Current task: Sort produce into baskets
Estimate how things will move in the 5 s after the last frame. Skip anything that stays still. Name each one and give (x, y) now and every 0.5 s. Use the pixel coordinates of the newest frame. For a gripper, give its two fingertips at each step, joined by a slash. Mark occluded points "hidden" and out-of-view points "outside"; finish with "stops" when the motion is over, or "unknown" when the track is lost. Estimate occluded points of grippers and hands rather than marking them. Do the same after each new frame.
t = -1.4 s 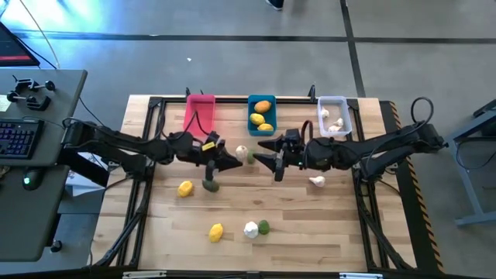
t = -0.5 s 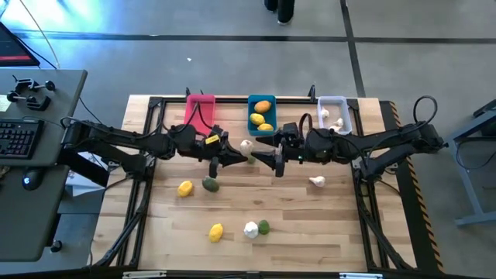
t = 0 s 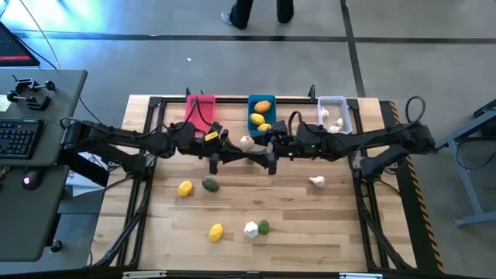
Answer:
white garlic bulb: (246, 143) (246, 138) (246, 133) hidden hidden hidden hidden hidden hidden hidden hidden
robot's left gripper: (248, 153)/(248, 153) (247, 150)/(247, 150) (247, 144)/(247, 145) (246, 145)/(245, 150) (245, 136)/(245, 136) (244, 127)/(244, 127) (242, 124)/(242, 124) (242, 124)/(242, 124) (241, 128)/(241, 128) (233, 134)/(233, 134) (232, 137)/(232, 137)
robot's right gripper: (245, 152)/(247, 140) (243, 142)/(245, 132) (244, 135)/(245, 131) (249, 117)/(251, 115) (310, 107)/(315, 106) (328, 114)/(333, 114) (333, 113)/(338, 115) (335, 118)/(339, 121) (331, 120)/(338, 124) (324, 106)/(332, 107) (293, 126)/(295, 125)

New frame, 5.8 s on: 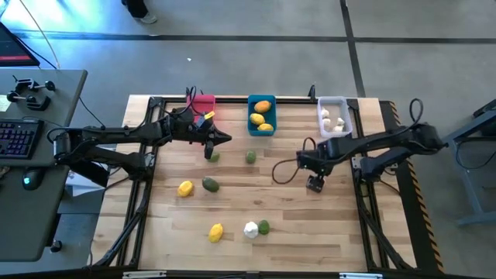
white garlic bulb with pointed stem: hidden (318, 181) (315, 181) (302, 143) hidden hidden hidden hidden hidden (334, 123) (334, 123)
robot's left gripper: (232, 138)/(232, 138) (232, 139)/(232, 139) (232, 139)/(232, 139) (232, 139)/(232, 139) (232, 142)/(232, 142) (232, 142)/(232, 142) (232, 142)/(232, 142) (232, 143)/(232, 143) (232, 142)/(232, 142) (232, 142)/(232, 142) (228, 149)/(228, 149)
robot's right gripper: (314, 182)/(319, 171) (317, 188)/(321, 177) (316, 188)/(317, 184) (304, 151)/(307, 148) (328, 118)/(333, 117) (330, 118)/(335, 118) (328, 118)/(333, 119) (334, 123)/(338, 125) (330, 123)/(334, 126) (327, 124)/(336, 126) (314, 109)/(314, 109)

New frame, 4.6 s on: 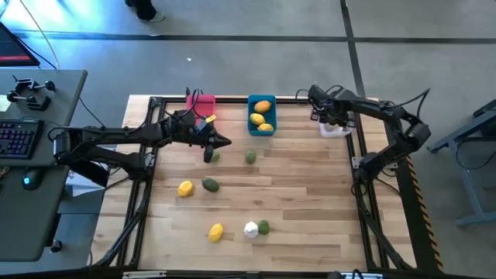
robot's left gripper: (231, 143)/(231, 143) (228, 150)/(228, 150) (227, 161)/(227, 161) (225, 172)/(225, 172) (224, 177)/(224, 177) (224, 177)/(224, 177) (222, 177)/(222, 177) (222, 178)/(222, 178) (222, 177)/(222, 177) (224, 174)/(224, 174) (225, 163)/(225, 163)
robot's right gripper: (329, 122)/(338, 124) (301, 113)/(301, 113) (268, 160)/(268, 160) (260, 206)/(261, 206) (252, 237)/(253, 226) (248, 236)/(248, 226) (248, 235)/(248, 228) (247, 232)/(247, 231) (248, 201)/(248, 201) (279, 150)/(279, 150) (334, 110)/(334, 110)

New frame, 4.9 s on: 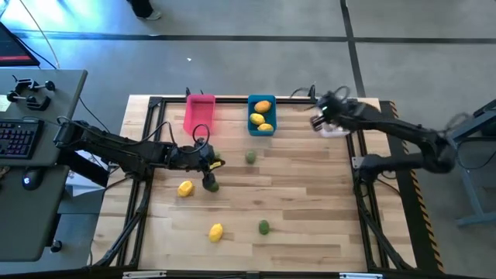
robot's left gripper: (225, 163)/(225, 163) (225, 159)/(225, 159) (225, 150)/(225, 150) (225, 149)/(225, 149) (219, 149)/(219, 150) (200, 168)/(200, 168) (182, 181)/(187, 185) (172, 183)/(181, 190) (179, 184)/(188, 191) (180, 187)/(188, 195) (182, 190)/(186, 195)
robot's right gripper: (326, 112)/(326, 112) (336, 106)/(336, 106) (338, 105)/(338, 105) (336, 109)/(339, 110) (330, 113)/(336, 113) (307, 111)/(308, 111) (300, 120)/(300, 120) stops

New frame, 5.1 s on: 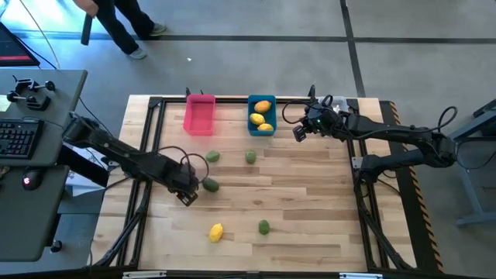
yellow mango: hidden (202, 164) (235, 128) (245, 123) (256, 118) (267, 112) stops
robot's left gripper: (183, 190)/(187, 194) (198, 169)/(202, 171) (231, 132)/(236, 134) (259, 119)/(263, 122) (266, 118)/(270, 121) (264, 118)/(269, 120) (261, 119)/(268, 123) (259, 118)/(264, 121) (265, 120)/(265, 121) (255, 133)/(255, 133) (238, 148)/(238, 148)

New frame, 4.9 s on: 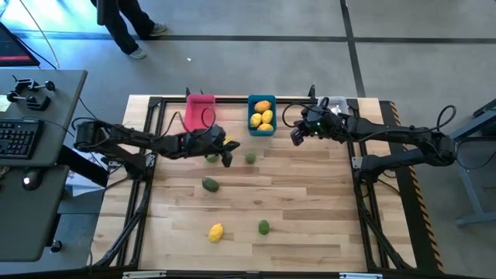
yellow mango: (215, 232) (215, 232) (215, 232) (215, 232) (215, 232) hidden hidden (220, 228) (222, 224) stops
robot's left gripper: (240, 144)/(240, 144) (228, 161)/(228, 161) (221, 175)/(221, 175) (214, 185)/(214, 185) (216, 210)/(216, 210) (213, 235)/(214, 235) (210, 235)/(218, 241) (209, 232)/(220, 238) (213, 234)/(224, 239) (211, 232)/(220, 236) (210, 232)/(212, 233)
robot's right gripper: (295, 123)/(295, 123) (284, 139)/(286, 137) (269, 168)/(273, 161) (269, 168)/(273, 160) (274, 169)/(274, 168) (276, 165)/(276, 163) stops

